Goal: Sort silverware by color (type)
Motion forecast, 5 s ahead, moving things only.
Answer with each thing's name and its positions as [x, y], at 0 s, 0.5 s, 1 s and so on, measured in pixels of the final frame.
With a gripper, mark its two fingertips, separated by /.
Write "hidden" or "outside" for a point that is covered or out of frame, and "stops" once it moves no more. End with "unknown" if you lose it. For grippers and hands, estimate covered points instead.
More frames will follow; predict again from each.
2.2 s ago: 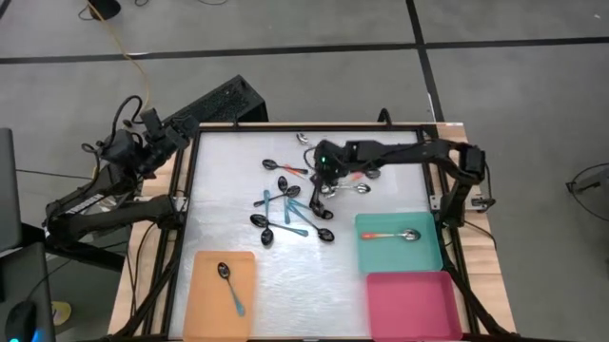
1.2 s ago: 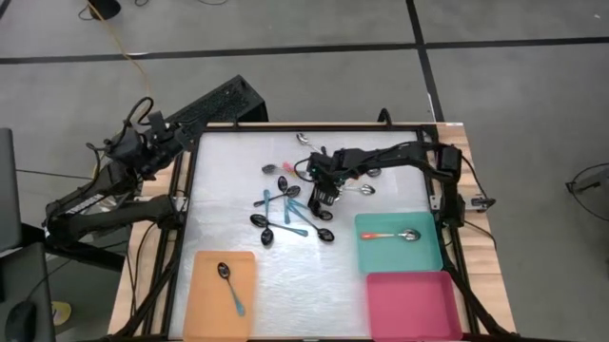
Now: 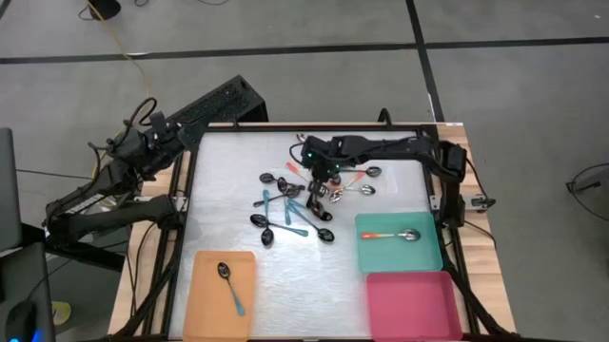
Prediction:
black spoon: [318, 177] [318, 177] hidden [311, 192] [311, 192] [309, 193] [310, 187] [308, 186] [309, 185] [312, 187] [318, 196]
robot's right gripper: [314, 177]/[314, 175] [310, 192]/[318, 184] [318, 197]/[326, 191] [302, 198]/[309, 191] [312, 202]/[319, 194] [311, 199]/[319, 192] [316, 190]/[324, 184] [305, 195]/[312, 187] [305, 203]/[313, 197] [316, 206]/[316, 206] [321, 200]/[321, 199]

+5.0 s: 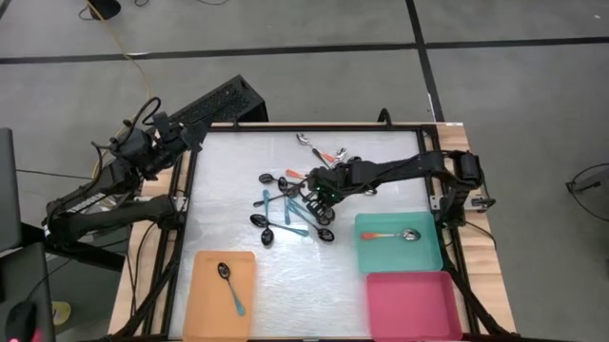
black spoon: [319, 197] [316, 193] hidden hidden [314, 194] [312, 179] [328, 179] [394, 245] [418, 279] [414, 295] [414, 302]
robot's left gripper: [212, 115]/[214, 116] [212, 115]/[214, 115] [212, 114]/[213, 115] [211, 114]/[213, 115] [211, 114]/[213, 115] [211, 114]/[213, 114] [210, 113]/[212, 113] [213, 123]/[216, 122] [212, 122]/[215, 121] [219, 123]/[222, 123] [224, 125]/[227, 124]
robot's right gripper: [321, 199]/[321, 199] [314, 212]/[321, 206] [309, 207]/[317, 200] [309, 204]/[317, 198] [314, 206]/[318, 203] [315, 188]/[315, 188] [339, 190]/[339, 190] [411, 256]/[412, 256] [430, 288]/[430, 288] [418, 308]/[418, 308] [425, 310]/[425, 310]

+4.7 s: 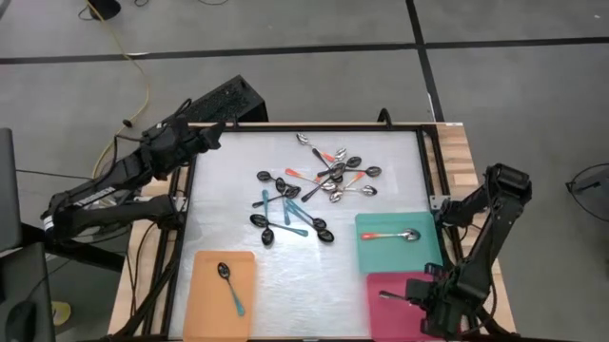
robot's left gripper: [221, 124]/[224, 123] [223, 124]/[226, 123] [222, 123]/[225, 122] [221, 122]/[224, 121] [222, 122]/[225, 121] [228, 126]/[231, 126] [232, 131]/[235, 131] [235, 134]/[237, 134] [238, 139]/[241, 140] [236, 133]/[239, 134] [245, 132]/[249, 133]
robot's right gripper: [422, 305]/[422, 305] [423, 309]/[423, 309] [422, 307]/[422, 305] [420, 308]/[419, 301] [422, 311]/[421, 302] [413, 296]/[412, 288] [403, 266]/[404, 260] [366, 222]/[368, 217] [350, 155]/[353, 152] [340, 164]/[344, 160] [331, 171]/[337, 159]

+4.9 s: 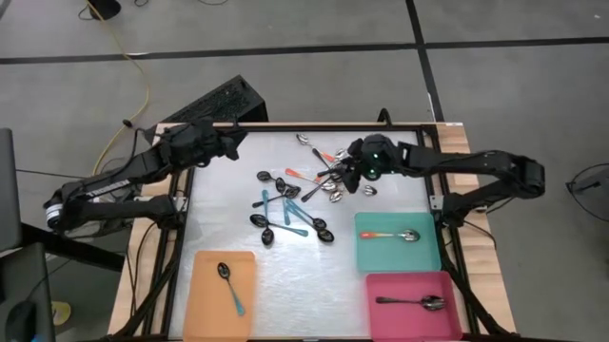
blue-handled black spoon: [307, 214] [307, 214] [307, 214] [307, 214] [307, 210] [306, 205] [305, 199] [297, 178] [289, 157] [284, 145] [282, 150]
robot's left gripper: [243, 131]/[246, 132] [260, 151]/[263, 154] [264, 154]/[267, 157] [260, 151]/[261, 155] [256, 149]/[257, 152] [256, 150]/[257, 152] [256, 149]/[257, 151] [256, 140]/[257, 142] [262, 141]/[261, 146] [273, 139]/[272, 146] [280, 140]/[279, 148]
robot's right gripper: [334, 172]/[340, 163] [318, 172]/[323, 158] [300, 197]/[305, 184] [294, 214]/[301, 202] [305, 215]/[313, 204] [311, 217]/[313, 215] [303, 198]/[303, 198] [300, 154]/[300, 154] [288, 141]/[288, 140] [283, 144]/[283, 144] [283, 150]/[283, 150]

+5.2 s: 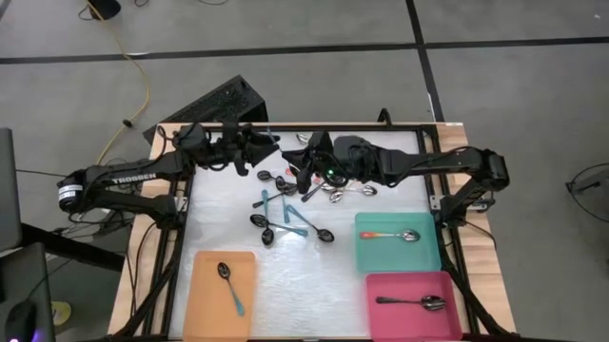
blue-handled black spoon: [282, 152] [279, 154] [277, 157] [277, 154] [277, 153] [268, 163] [248, 193] [231, 236] [217, 270] [214, 286] [216, 289]
robot's left gripper: [279, 137]/[278, 144] [281, 138]/[280, 144] [282, 141]/[282, 147] [282, 143]/[282, 144] [282, 143]/[282, 143] [272, 147]/[272, 147] [252, 189]/[252, 190] [235, 231]/[235, 231] [225, 262]/[226, 262] [220, 276]/[221, 276] [222, 281]/[223, 281]
robot's right gripper: [283, 155]/[283, 155] [279, 158]/[279, 158] [277, 158]/[278, 158] [278, 154]/[278, 153] [277, 156]/[279, 152] [288, 159]/[293, 149] [308, 164]/[312, 155] [305, 170]/[309, 162] [304, 174]/[308, 165] stops

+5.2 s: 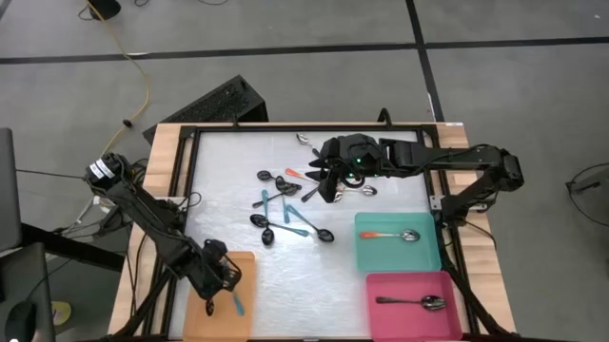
orange-handled silver spoon: [310, 180] [310, 180] [310, 180] [310, 180] [310, 180] [310, 180] [311, 179] [310, 175] [294, 160] [267, 145] [262, 143]
robot's left gripper: [224, 279]/[224, 279] [224, 274]/[230, 277] [227, 267]/[235, 270] [233, 200]/[236, 200] [226, 174]/[228, 175] [216, 155]/[220, 156] [215, 151]/[219, 152] [215, 151]/[219, 151] [215, 149]/[219, 150] [228, 148]/[230, 151] [252, 150]/[253, 156]
robot's right gripper: [305, 175]/[309, 166] [305, 175]/[309, 166] [304, 168]/[308, 159] [299, 160]/[304, 152] [302, 167]/[309, 162] [305, 178]/[311, 171] [309, 183]/[314, 178] [313, 182]/[314, 181] [289, 158]/[289, 158] [265, 146]/[265, 146] [261, 145]/[261, 144]

